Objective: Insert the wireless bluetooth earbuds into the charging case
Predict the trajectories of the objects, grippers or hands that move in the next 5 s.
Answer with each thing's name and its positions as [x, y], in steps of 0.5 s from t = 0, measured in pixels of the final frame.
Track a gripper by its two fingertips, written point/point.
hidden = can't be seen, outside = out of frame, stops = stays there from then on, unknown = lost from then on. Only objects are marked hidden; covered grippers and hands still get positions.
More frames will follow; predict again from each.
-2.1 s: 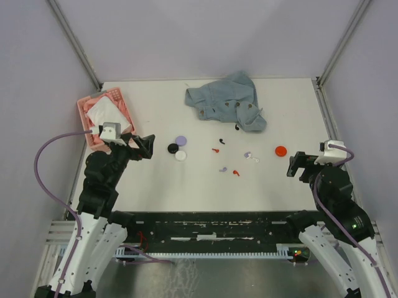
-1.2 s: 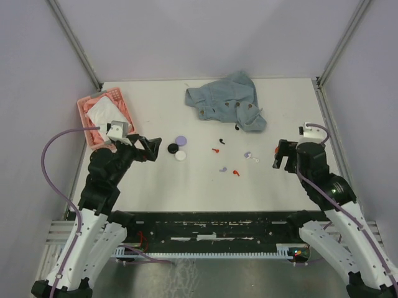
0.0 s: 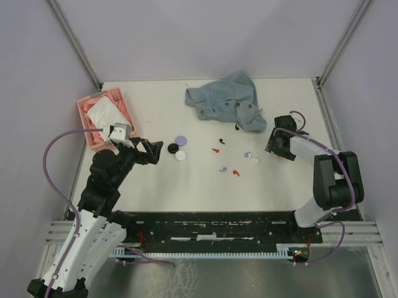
red charging case: hidden hidden [272, 149] [261, 150] hidden [214, 158] [209, 160] [209, 158] [207, 156] [202, 161] [201, 165]
robot's left gripper: [141, 138]/[161, 141] [142, 138]/[162, 141] [149, 139]/[168, 143] [167, 144]/[181, 146] [185, 150]/[197, 151] [198, 150]/[207, 151] [204, 157]/[210, 157] [207, 159]/[210, 159] [205, 153]/[208, 155] [201, 159]/[202, 162] [201, 164]/[202, 168]
robot's right gripper: [272, 151]/[287, 157] [274, 149]/[285, 153] [270, 148]/[280, 152] [246, 149]/[256, 150] [224, 156]/[234, 153] [208, 163]/[216, 156] [204, 165]/[211, 156] [203, 164]/[210, 155] [207, 166]/[215, 153] [210, 172]/[217, 155] [206, 171]/[208, 157]

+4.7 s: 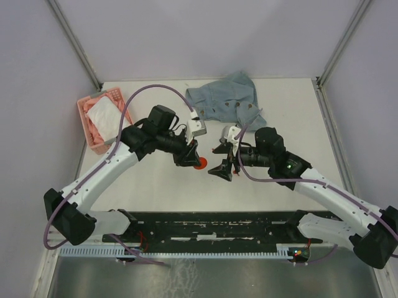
red charging case: [201, 163] [202, 167] [203, 165] [204, 164] [206, 161] [209, 155] [211, 150] [211, 148] [209, 149] [209, 153] [209, 156]
robot's left gripper: [200, 161]/[201, 165] [202, 165]/[202, 169] [202, 165]/[202, 169] [202, 166]/[202, 170] [199, 154]/[203, 164] [205, 151]/[209, 159] [208, 151]/[209, 155] [209, 150]/[209, 154] [210, 152]/[210, 156] [210, 154]/[210, 158] [211, 159]/[211, 163]
robot's right gripper: [208, 171]/[212, 153] [206, 172]/[206, 161] [204, 172]/[204, 164] [204, 168]/[204, 168] [211, 161]/[211, 160] [213, 154]/[214, 152] [214, 152]/[214, 150] [213, 150]/[213, 149] [211, 152]/[211, 151] [210, 154]/[210, 152] [211, 160]/[212, 150]

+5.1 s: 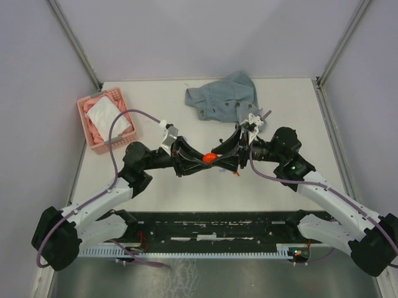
red charging case: [210, 158] [211, 163] [210, 163] [210, 161] [211, 166] [211, 170] [203, 168] [197, 167] stops
robot's left gripper: [211, 161]/[211, 165] [213, 165]/[213, 169] [215, 165]/[214, 172] [215, 165]/[215, 169] [214, 170]/[215, 174] [214, 173]/[214, 177] [203, 170]/[204, 173] [198, 171]/[200, 174] stops
robot's right gripper: [211, 161]/[211, 152] [211, 162]/[211, 160] [210, 162]/[210, 159] [210, 162]/[210, 157] [212, 166]/[213, 157] [213, 165]/[216, 155] [220, 164]/[227, 158] [231, 172]/[238, 169] [231, 171]/[237, 168] [234, 174]/[238, 172] [234, 172]/[236, 171]

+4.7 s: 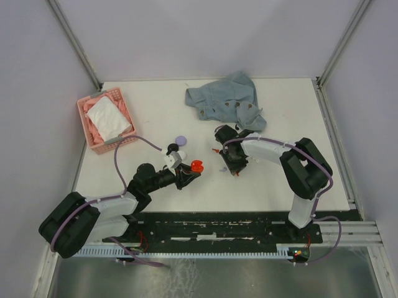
red charging case: [197, 166] [197, 164] [198, 163] [199, 162] [199, 161] [198, 160] [197, 159] [197, 159] stops
robot's left gripper: [199, 170]/[200, 173] [199, 167]/[201, 170] [200, 166]/[202, 169] [203, 165]/[204, 168] [202, 164]/[204, 168] [202, 163]/[203, 166] [202, 162]/[203, 166] stops
robot's right gripper: [234, 173]/[237, 172] [231, 166]/[233, 165] [221, 156]/[223, 155] [206, 159]/[208, 157] [199, 159]/[201, 157] [198, 161]/[200, 159] [198, 161]/[199, 159] [198, 162]/[200, 158] [202, 168]/[209, 156] [198, 164]/[208, 151] [203, 162]/[215, 150]

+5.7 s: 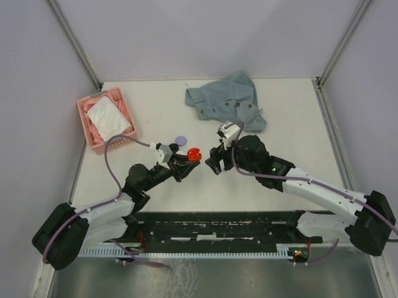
red charging case: [194, 155] [189, 153] [185, 152] [186, 154] [186, 154] [187, 155] [187, 155] [188, 155] [189, 155] [192, 156] [194, 156]
robot's left gripper: [197, 157]/[199, 160] [186, 154]/[189, 155] [187, 156]/[190, 158] [189, 157]/[191, 160] [189, 158]/[191, 160] [189, 158]/[192, 160] [190, 159]/[192, 161] [190, 160]/[192, 162] [192, 159]/[194, 161] [194, 159]/[196, 162] [198, 159]/[200, 162]
robot's right gripper: [206, 161]/[219, 149] [210, 154]/[223, 146] [203, 149]/[215, 143] [202, 154]/[212, 148] [206, 160]/[215, 154] [209, 152]/[217, 146] [212, 153]/[219, 147] [215, 153]/[217, 151] [219, 149]/[221, 147] [213, 145]/[215, 143] [199, 155]/[200, 153]

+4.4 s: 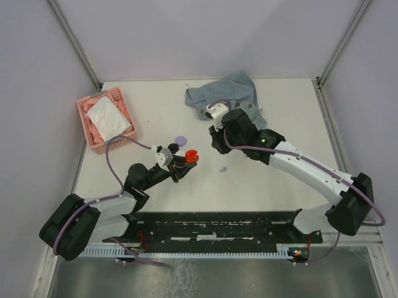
red charging case: [192, 156] [194, 156] [196, 156] [196, 156] [196, 157] [196, 157] [197, 157] [201, 160] [205, 163] [207, 166] [206, 169]
robot's left gripper: [194, 159]/[196, 162] [198, 159]/[200, 162] [200, 158]/[202, 162] [199, 158]/[201, 162] [200, 159]/[202, 162] [200, 159]/[202, 163] [200, 159]/[202, 163] [202, 163]/[204, 167] [209, 167]/[210, 171] stops
robot's right gripper: [214, 144]/[216, 142] [200, 153]/[201, 151] [190, 159]/[192, 157] [192, 158]/[194, 156] [192, 158]/[194, 156] [193, 157]/[195, 156] [192, 160]/[197, 155] [197, 168]/[208, 151] [206, 174]/[211, 155] [207, 181]/[210, 163] [210, 172]/[217, 154]

